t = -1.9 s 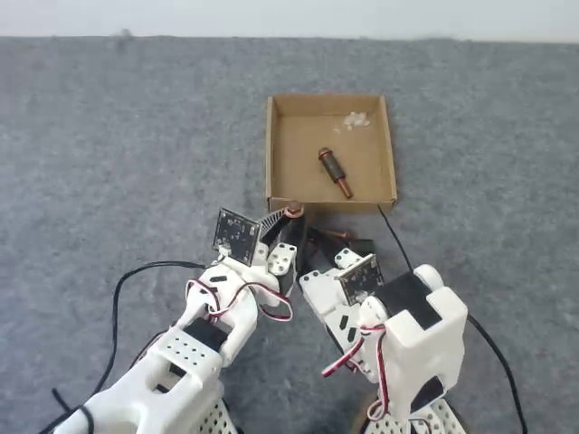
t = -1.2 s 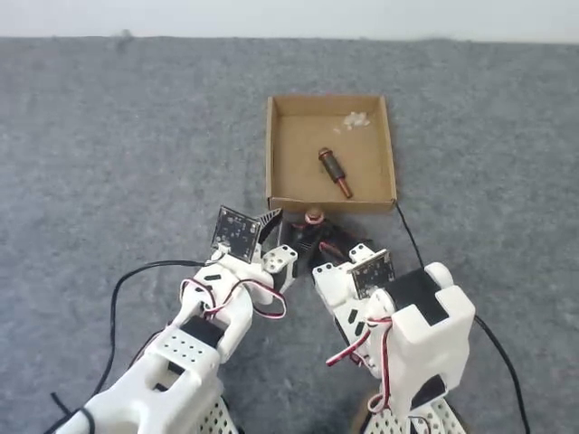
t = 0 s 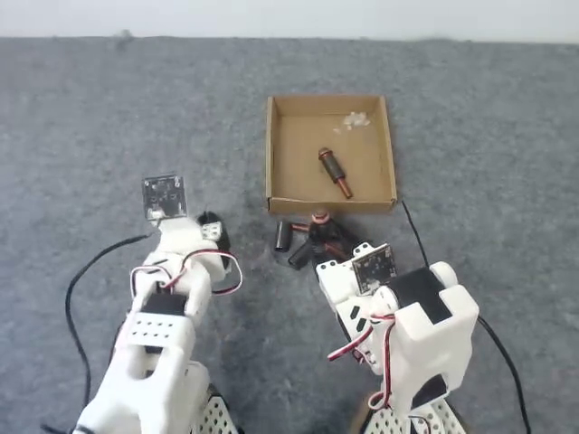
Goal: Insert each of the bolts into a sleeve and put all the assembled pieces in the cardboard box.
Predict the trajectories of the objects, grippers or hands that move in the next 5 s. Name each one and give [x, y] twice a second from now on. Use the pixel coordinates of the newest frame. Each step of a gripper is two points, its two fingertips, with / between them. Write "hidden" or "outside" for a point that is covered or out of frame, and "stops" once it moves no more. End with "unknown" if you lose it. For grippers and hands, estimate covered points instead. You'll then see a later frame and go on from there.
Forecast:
copper bolt: [319, 227] [331, 214] [343, 201] [353, 201] [356, 150] [356, 149] [353, 156] [351, 169] [349, 171] [348, 174] hidden
black sleeve: [319, 227] [332, 213] [344, 199] [354, 197] [358, 144] [353, 137] [350, 145] hidden hidden [343, 167] hidden
left gripper: [197, 215]/[208, 212] [191, 224]/[203, 222] [185, 233]/[197, 233] stops
right gripper: [311, 228]/[329, 222] [323, 214]/[342, 208] [336, 200]/[355, 195] [345, 197]/[364, 193] [348, 145]/[368, 141] [346, 143]/[364, 138] [343, 150]/[360, 145] [340, 164]/[358, 156] [352, 173]/[372, 167] [364, 183]/[385, 177] [364, 203]/[385, 193]

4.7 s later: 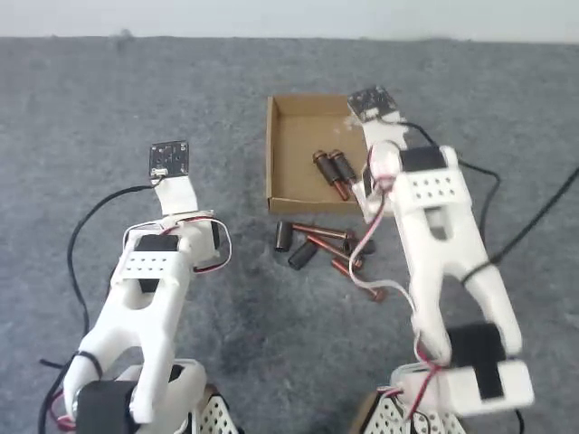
copper bolt: [358, 280] [358, 280] [358, 280] [358, 280] [357, 281] [356, 281] [351, 288] [347, 291] stops
black sleeve: [360, 246] [359, 245] [357, 244] hidden hidden hidden hidden hidden hidden [415, 252] [434, 250]
right gripper: [368, 187]/[391, 181] [361, 213]/[381, 202] [355, 239]/[372, 222] [351, 250]/[368, 231] [350, 251]/[367, 232] [349, 252]/[365, 233] [353, 252]/[363, 237] [355, 251]/[365, 236] [368, 251]/[380, 238] [401, 253]/[417, 247] [426, 249]/[442, 249]

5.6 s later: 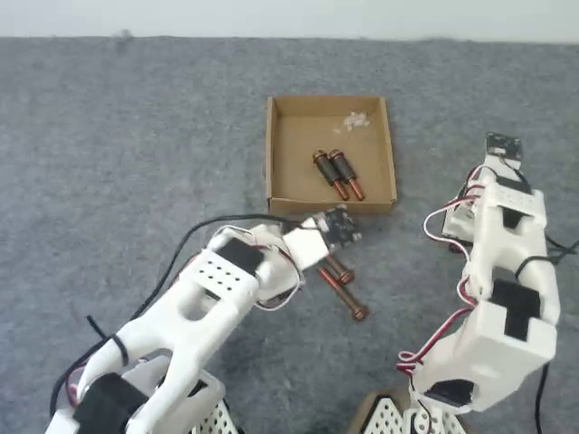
copper bolt: [344, 294] [344, 294] [344, 294] hidden hidden hidden [323, 278] [323, 278] [322, 276] [319, 272] [317, 269]
left gripper: [266, 260]/[273, 270] [295, 279]/[295, 300] [321, 271]/[318, 299] [339, 284]/[333, 308] [348, 292]/[341, 305] [340, 279]/[341, 288] [329, 262]/[339, 268] [327, 258]/[338, 264] [326, 256]/[338, 263] [323, 253]/[335, 261] [309, 243]/[320, 250]

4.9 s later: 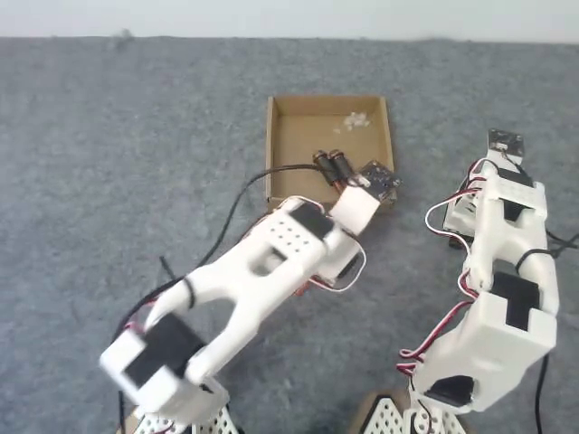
copper bolt: [317, 269] hidden hidden hidden [173, 214] stops
black sleeve: [458, 238] [458, 238] [458, 238] [454, 227] [452, 207] [460, 125] [424, 115] [388, 106] [366, 154] [338, 193] [336, 203]
left gripper: [321, 250]/[332, 259] [254, 215]/[267, 218] [165, 195]/[177, 189] [164, 199]/[176, 194] stops
right gripper: [450, 234]/[466, 238] [450, 234]/[466, 238] [450, 234]/[466, 238] [446, 224]/[463, 227] [444, 204]/[461, 207] [451, 124]/[469, 126] [414, 113]/[434, 113] [378, 103]/[399, 100] [356, 153]/[376, 149] [328, 194]/[348, 190] [326, 204]/[346, 199]

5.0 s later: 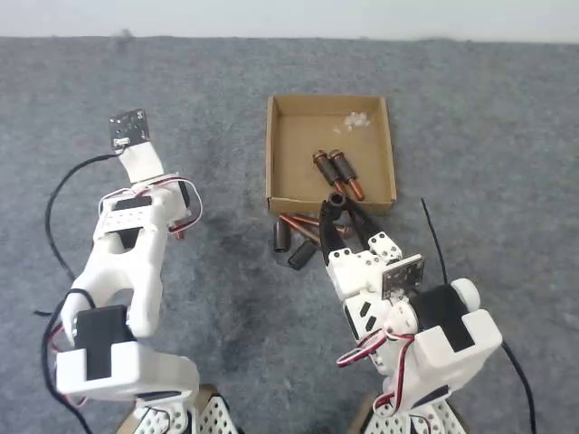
copper bolt: [173, 210] [179, 203] [191, 177] [224, 160] [295, 171] [311, 184] [317, 192] [315, 191] [317, 188] [319, 188] [319, 196]
left gripper: [163, 198]/[175, 194] [170, 190]/[182, 187] [183, 163]/[196, 160] [216, 143]/[230, 142] [287, 156]/[302, 160] [303, 174]/[319, 178] [309, 183]/[325, 188] [307, 179]/[322, 184] [309, 176]/[324, 181] [312, 177]/[327, 182] [312, 186]/[327, 191]
right gripper: [326, 204]/[346, 199] [325, 207]/[345, 202] [325, 211]/[345, 206] [325, 212]/[345, 206] [325, 212]/[345, 207] [318, 219]/[337, 213] [314, 222]/[333, 216] stops

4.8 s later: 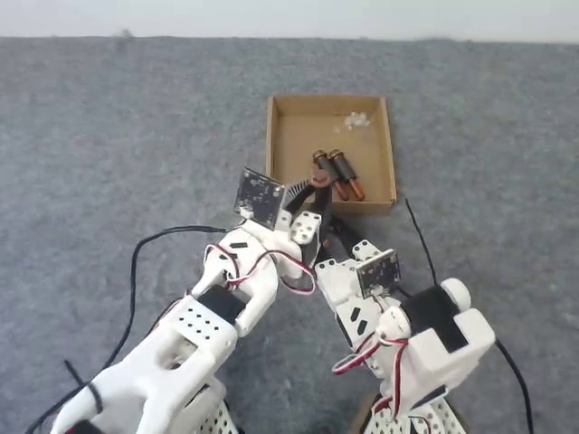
copper bolt: [319, 193] [319, 202] [318, 217] [324, 218] [330, 219] [335, 220] [337, 219] [343, 217] [363, 209] [379, 207] [385, 222]
black sleeve: hidden hidden hidden hidden hidden [336, 219] [337, 218] [343, 216] [364, 208] [380, 205] [386, 220]
left gripper: [312, 183]/[327, 187] [312, 193]/[327, 198] [309, 209]/[324, 214] [278, 200]/[290, 203] [246, 190]/[255, 191] [218, 190]/[225, 189] [204, 226]/[212, 224] [194, 255]/[202, 251] stops
right gripper: [314, 222]/[333, 217] [313, 222]/[332, 217] [311, 224]/[330, 219] [316, 222]/[336, 217] [322, 220]/[342, 215] [326, 218]/[347, 213] [327, 217]/[348, 212] [333, 214]/[354, 210] [353, 205]/[376, 203] [368, 202]/[392, 202] [374, 217]/[397, 216]

